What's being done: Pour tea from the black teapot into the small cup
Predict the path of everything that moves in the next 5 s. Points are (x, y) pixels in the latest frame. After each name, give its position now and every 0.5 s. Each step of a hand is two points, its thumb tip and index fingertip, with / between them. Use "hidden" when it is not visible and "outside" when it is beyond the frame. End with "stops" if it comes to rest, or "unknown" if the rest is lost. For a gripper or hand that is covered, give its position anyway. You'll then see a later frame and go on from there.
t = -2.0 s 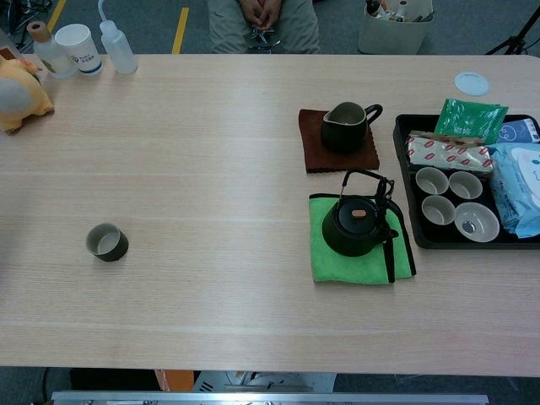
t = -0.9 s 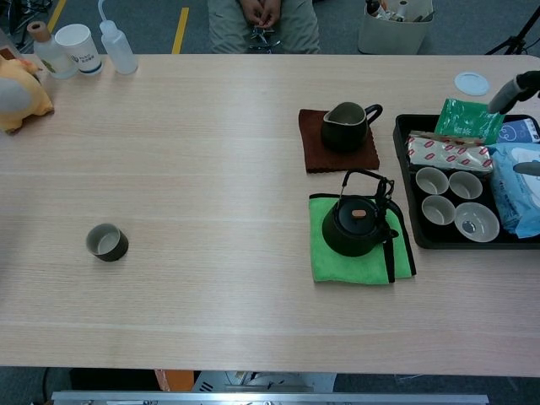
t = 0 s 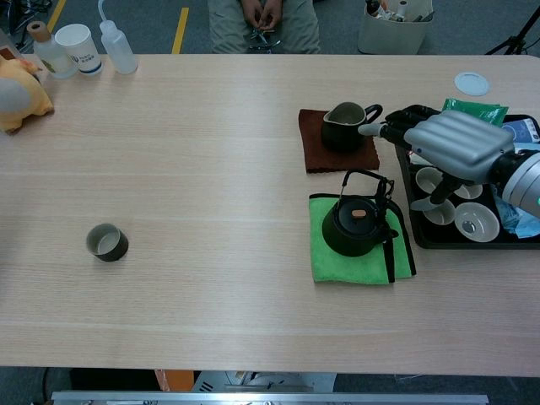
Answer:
right robot hand: (412, 206)/(359, 130) (392, 208)/(344, 140) (380, 199)/(331, 127) (372, 187)/(325, 117) (388, 197)/(337, 123) (368, 224)/(311, 154) (358, 236)/(299, 167) (360, 251)/(296, 183) (363, 251)/(297, 183) (370, 227)/(311, 154) (378, 209)/(328, 136)

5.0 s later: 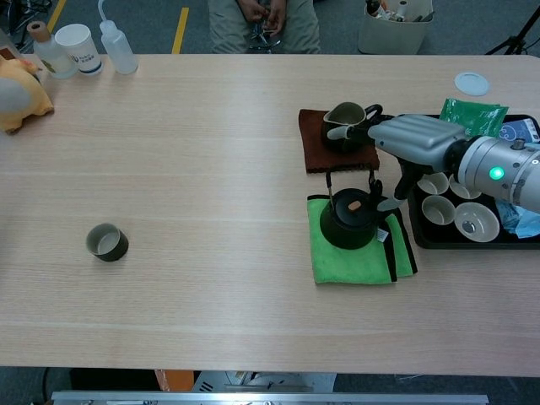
black teapot: (353, 212) (350, 215) (343, 220) (339, 223) (339, 223) (339, 224) (338, 228) (340, 235) (346, 242) stops
right robot hand: (379, 208)/(329, 135) (370, 229)/(313, 157) (357, 248)/(292, 179) (353, 266)/(280, 199) (354, 264)/(282, 196) (348, 250)/(281, 179) (355, 265)/(282, 196) (364, 281)/(285, 214) (376, 295)/(292, 227) (357, 287)/(277, 217) (368, 297)/(284, 230)

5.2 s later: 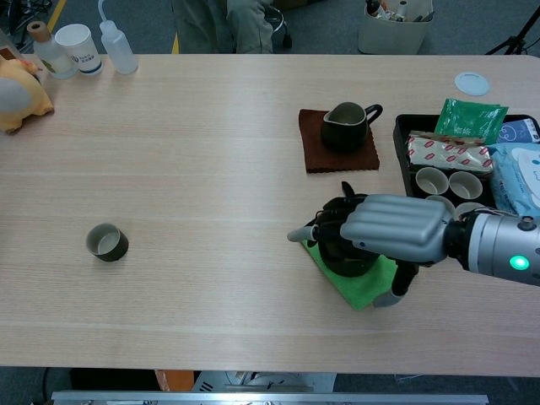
black teapot: (348, 245) (356, 248) (354, 246) (354, 246) (354, 246) (353, 244) (352, 237) (352, 231) (352, 232) (350, 239) (357, 244)
right robot hand: (375, 303)/(289, 237) (387, 308)/(298, 241) (383, 280)/(304, 208) (392, 269)/(323, 198) (379, 274)/(313, 204) (364, 270)/(304, 199) (368, 262)/(310, 191) (371, 259)/(312, 190) (363, 275)/(295, 207) (361, 289)/(289, 219) (375, 298)/(296, 229)

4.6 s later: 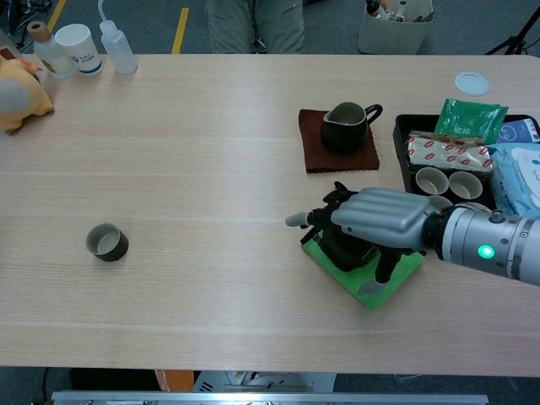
black teapot: (349, 241) (359, 245) (362, 245) (367, 245) (368, 245) (366, 245) (366, 245) (364, 243) (359, 239) (353, 234) (352, 233)
right robot hand: (360, 291)/(287, 222) (379, 300)/(299, 230) (379, 308)/(297, 238) (384, 314)/(301, 243) (384, 294)/(306, 222) (395, 278)/(321, 207) (412, 269)/(340, 201) (406, 257)/(340, 190) (390, 241)/(332, 174) (390, 229)/(336, 164) (398, 235)/(342, 176)

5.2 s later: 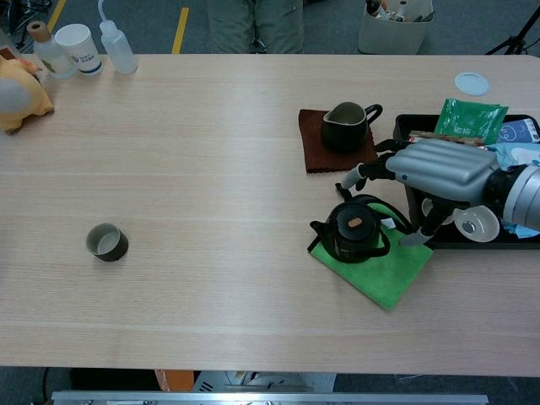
black teapot: (352, 233) (352, 233) (352, 233) (352, 233) (352, 234) (353, 239) (358, 242) (360, 243) stops
right robot hand: (401, 241)/(343, 186) (404, 274)/(348, 219) (402, 291)/(350, 239) (402, 297)/(353, 248) (401, 303)/(353, 252) (398, 308)/(356, 262) (398, 306)/(372, 272) (397, 298)/(386, 274) (395, 298)/(384, 273) (394, 290)/(385, 267) (397, 290)/(394, 267)

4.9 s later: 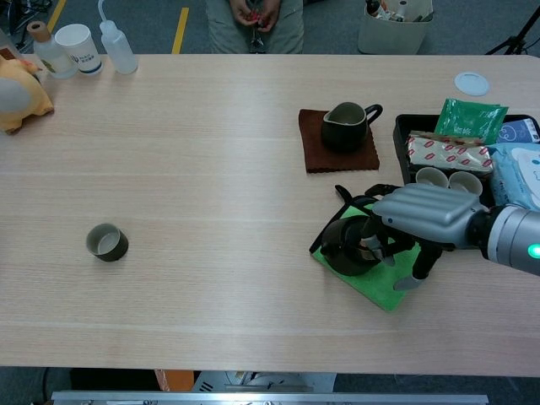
black teapot: (359, 246) (362, 249) (360, 246) (357, 228) (360, 191) (374, 183) (388, 175) (401, 164) (412, 151) (420, 148) (423, 150)
right robot hand: (395, 287)/(392, 263) (406, 304)/(402, 280) (394, 286)/(406, 257) (378, 252)/(403, 220) (375, 205)/(409, 173) (373, 184)/(422, 156) (376, 160)/(434, 143) (383, 146)/(442, 133) (393, 134)/(453, 121) (401, 130)/(461, 118) (404, 132)/(464, 120)
left robot hand: outside outside outside outside outside outside outside outside (0, 240)/(33, 189) (44, 254)/(83, 206) (72, 256)/(104, 213)

